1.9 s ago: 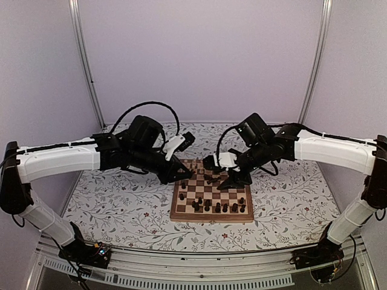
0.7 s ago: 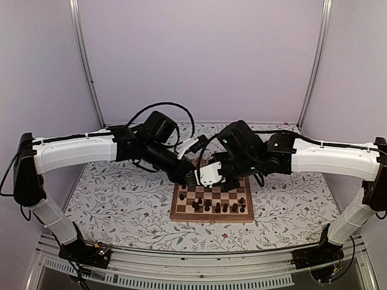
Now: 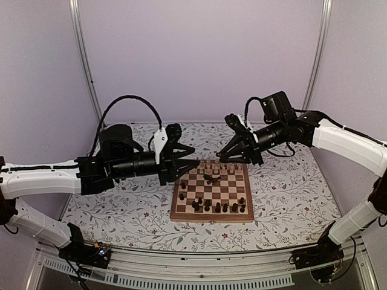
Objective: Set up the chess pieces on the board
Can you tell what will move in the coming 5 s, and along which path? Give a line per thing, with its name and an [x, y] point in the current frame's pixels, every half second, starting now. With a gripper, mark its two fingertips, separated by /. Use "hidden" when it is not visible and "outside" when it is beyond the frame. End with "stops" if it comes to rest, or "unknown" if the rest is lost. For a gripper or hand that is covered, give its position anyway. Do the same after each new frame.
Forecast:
dark pawn: [220, 155] [220, 156] [220, 158] [221, 159] [223, 160] [227, 158] hidden hidden [232, 196] [233, 199] [233, 201]
robot's left gripper: [194, 151]/[199, 163] [213, 147]/[217, 159] [219, 154]/[221, 162] [220, 156]/[221, 163] [222, 156]/[223, 162] [227, 153]/[228, 156] [230, 168]/[231, 170] [231, 192]/[232, 194] [232, 195]/[233, 197] [234, 199]/[235, 201] [234, 198]/[236, 203]
robot's right gripper: [221, 160]/[220, 156] [221, 162]/[220, 158] [222, 163]/[220, 159] [222, 164]/[220, 160] [222, 164]/[220, 160] [228, 167]/[225, 156] [264, 160]/[266, 151] stops

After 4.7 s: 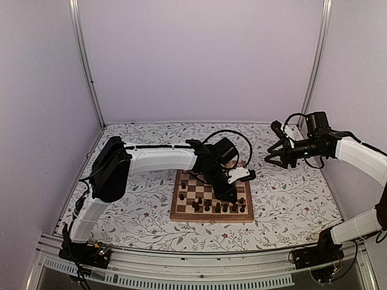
robot's left gripper: [234, 199]/[236, 202] [233, 196]/[236, 202] [233, 180]/[235, 186] [191, 191]/[194, 197] [189, 193]/[192, 199] [191, 197]/[194, 203] [191, 196]/[194, 202] [190, 194]/[193, 199] [193, 195]/[196, 200] [192, 196]/[195, 201] [190, 195]/[192, 200]

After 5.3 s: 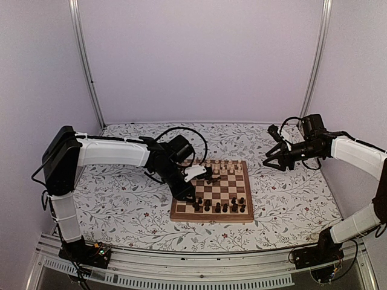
robot's left gripper: [191, 196]/[194, 201] [193, 197]/[195, 202] [192, 198]/[194, 201] [189, 197]/[190, 200] [194, 193]/[196, 197] [197, 201]/[198, 205] [196, 201]/[198, 204] [194, 201]/[195, 203] [191, 199]/[192, 202] [189, 190]/[191, 196] [181, 190]/[185, 196]

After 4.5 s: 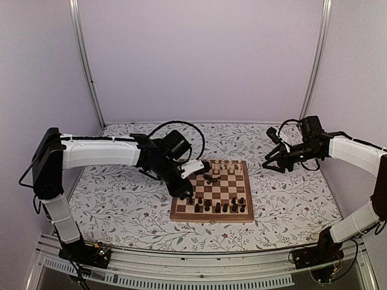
dark pawn: hidden hidden hidden hidden hidden [183, 185] hidden hidden [218, 198] [217, 200] [217, 201]
robot's left gripper: [189, 190]/[191, 196] [181, 190]/[185, 196] [180, 198]/[182, 202] [180, 199]/[182, 202] [175, 187]/[179, 193] [180, 176]/[185, 182] [184, 183]/[185, 185] [209, 178]/[210, 180] [219, 197]/[220, 199] [217, 200]/[218, 202] [217, 201]/[219, 204]

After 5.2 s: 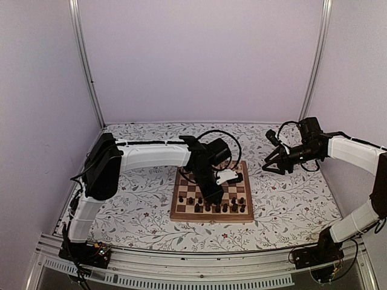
robot's left gripper: [217, 200]/[219, 204] [217, 194]/[220, 200] [202, 142]/[213, 157] [205, 159]/[211, 169] [182, 160]/[192, 172] [180, 148]/[192, 157] [183, 147]/[193, 156] [183, 149]/[193, 156] [187, 168]/[195, 172] [193, 177]/[198, 177] [201, 181]/[204, 180]
robot's right gripper: [263, 168]/[265, 161] [263, 168]/[265, 161] [262, 161]/[265, 153] [242, 163]/[243, 155] [222, 178]/[222, 169] [219, 183]/[219, 174] [218, 186]/[217, 180] [218, 187]/[217, 184] stops

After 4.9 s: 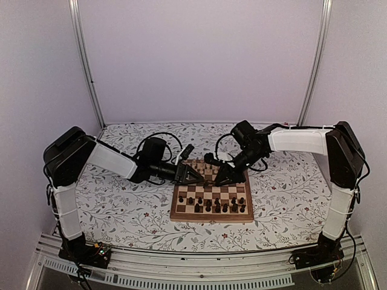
tall dark chess piece: [207, 183] [206, 182] [203, 177] [196, 175] [191, 177] [192, 184] stops
slim dark chess piece: [213, 183] [213, 182] [218, 183] [220, 184] [223, 185] [223, 185] [221, 181] [216, 173] stops
robot's left gripper: [200, 181]/[203, 180] [205, 180]/[206, 179] [202, 174]/[203, 174] [196, 173]/[198, 174] [192, 172]/[193, 173] [190, 182]/[194, 185] [193, 165]/[198, 168] [206, 169]/[211, 169] [212, 173]/[214, 173] [213, 173]/[216, 173] [210, 173]/[218, 172]
robot's right gripper: [216, 186]/[215, 183] [216, 186]/[216, 183] [219, 186]/[219, 184] [221, 187]/[221, 185] [224, 187]/[224, 185] [225, 187]/[224, 185] [223, 184]/[223, 181] [218, 175]/[218, 172] [218, 176]/[218, 173] [218, 176]/[218, 173] [221, 175]/[221, 172]

